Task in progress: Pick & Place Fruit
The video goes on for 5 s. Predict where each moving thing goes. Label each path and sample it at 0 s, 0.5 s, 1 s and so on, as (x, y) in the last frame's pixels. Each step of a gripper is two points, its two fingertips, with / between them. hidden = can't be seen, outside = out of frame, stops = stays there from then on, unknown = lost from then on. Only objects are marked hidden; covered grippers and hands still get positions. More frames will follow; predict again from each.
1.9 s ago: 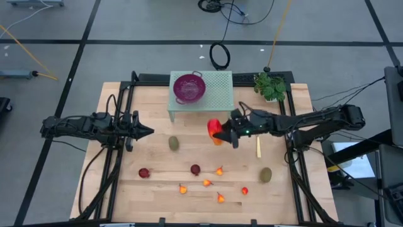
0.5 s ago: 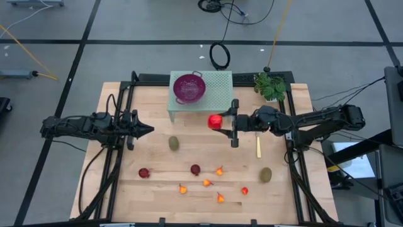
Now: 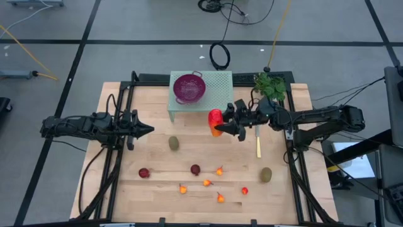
red-orange mango: (216, 123) (225, 131) (234, 127) (224, 126) (214, 122) (209, 122) (202, 121) (200, 123) stops
robot's left gripper: (154, 129)/(154, 130) (154, 129)/(154, 130) (154, 129)/(154, 130) (154, 128)/(154, 129) (158, 123)/(158, 126) (171, 121)/(170, 128) (181, 118)/(180, 126) (190, 115)/(191, 124) (200, 118)/(200, 128) (201, 119)/(202, 126) (201, 118)/(201, 123)
robot's right gripper: (215, 127)/(213, 120) (227, 134)/(219, 128) (239, 132)/(230, 125) (220, 130)/(215, 124) (213, 124)/(212, 118) (207, 125)/(207, 120) (199, 125)/(199, 119) (198, 127)/(198, 121) stops

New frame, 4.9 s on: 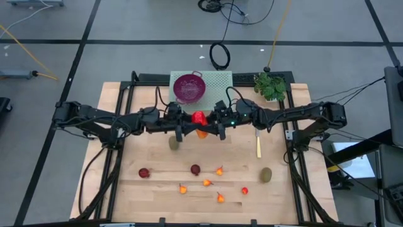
red-orange mango: (200, 124) (200, 120) (196, 110) (185, 91) (183, 83) (186, 74) (188, 74) (189, 78) (189, 81) stops
robot's left gripper: (201, 118)/(201, 123) (201, 116)/(201, 121) (197, 103)/(198, 108) (182, 85)/(185, 89) (180, 75)/(186, 81) (183, 67)/(190, 73) (187, 69)/(193, 75) (187, 71)/(194, 75) (187, 77)/(194, 78) (187, 79)/(194, 80) (185, 80)/(192, 81)
robot's right gripper: (198, 129)/(198, 123) (200, 134)/(200, 126) (206, 143)/(206, 135) (212, 135)/(212, 128) (216, 130)/(216, 130) (224, 130)/(224, 130) (236, 123)/(236, 123) (240, 123)/(240, 123) stops

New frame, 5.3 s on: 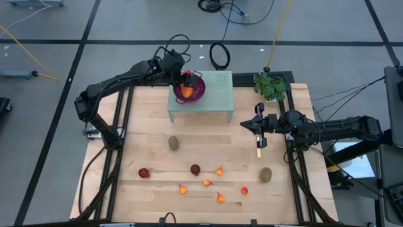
robot's left gripper: (184, 80)/(192, 81) (187, 84)/(194, 85) (188, 85)/(195, 86) (187, 84)/(197, 87) (186, 81)/(195, 82) (183, 86)/(191, 89) (177, 112)/(182, 117) (173, 123)/(179, 128) (173, 129)/(179, 134) (171, 137)/(178, 141) (170, 146)/(177, 148)

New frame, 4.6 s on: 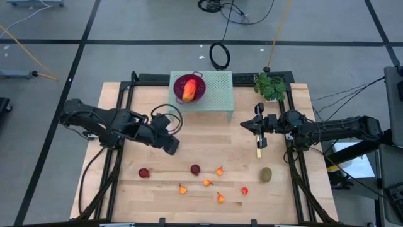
robot's left gripper: (170, 139)/(177, 143) (173, 150)/(180, 153) (184, 175)/(190, 180) (181, 188)/(183, 197) (176, 190)/(179, 198) (178, 199)/(185, 203) (185, 193)/(192, 192) (180, 191)/(188, 187) (183, 192)/(190, 188) (182, 188)/(189, 185) (185, 177)/(192, 175)

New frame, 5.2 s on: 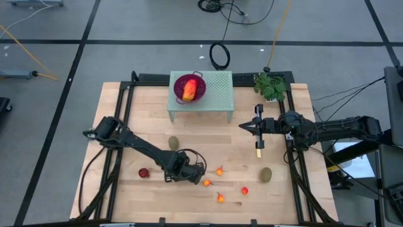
small orange pear: hidden hidden hidden hidden hidden hidden hidden (177, 142) (184, 116) (190, 95) (187, 90)
robot's left gripper: (186, 178)/(194, 176) (185, 178)/(193, 177) (185, 178)/(193, 177) (185, 178)/(193, 178) (186, 178)/(192, 177) (186, 179)/(191, 179) (177, 167)/(182, 168) (179, 143)/(183, 147) (180, 111)/(185, 115) (192, 86)/(196, 90) (186, 78)/(190, 81)

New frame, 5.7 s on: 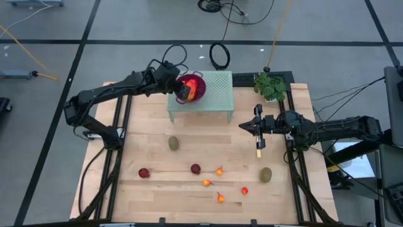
robot's left gripper: (181, 84)/(186, 86) (181, 85)/(185, 88) (180, 83)/(187, 87) (184, 75)/(190, 82) (184, 100)/(189, 109) (193, 119)/(196, 129) (193, 122)/(197, 132) (191, 131)/(192, 141) (174, 134)/(174, 144) (163, 135)/(161, 145) (156, 140)/(152, 150)
robot's right gripper: (239, 125)/(239, 125) (239, 125)/(239, 125) (239, 125)/(239, 125) (239, 125)/(239, 125) (239, 125)/(239, 125) (239, 125)/(239, 125) (239, 125)/(239, 125) (240, 136)/(240, 136) (234, 144)/(234, 143) (223, 159)/(223, 159) (219, 175)/(219, 174)

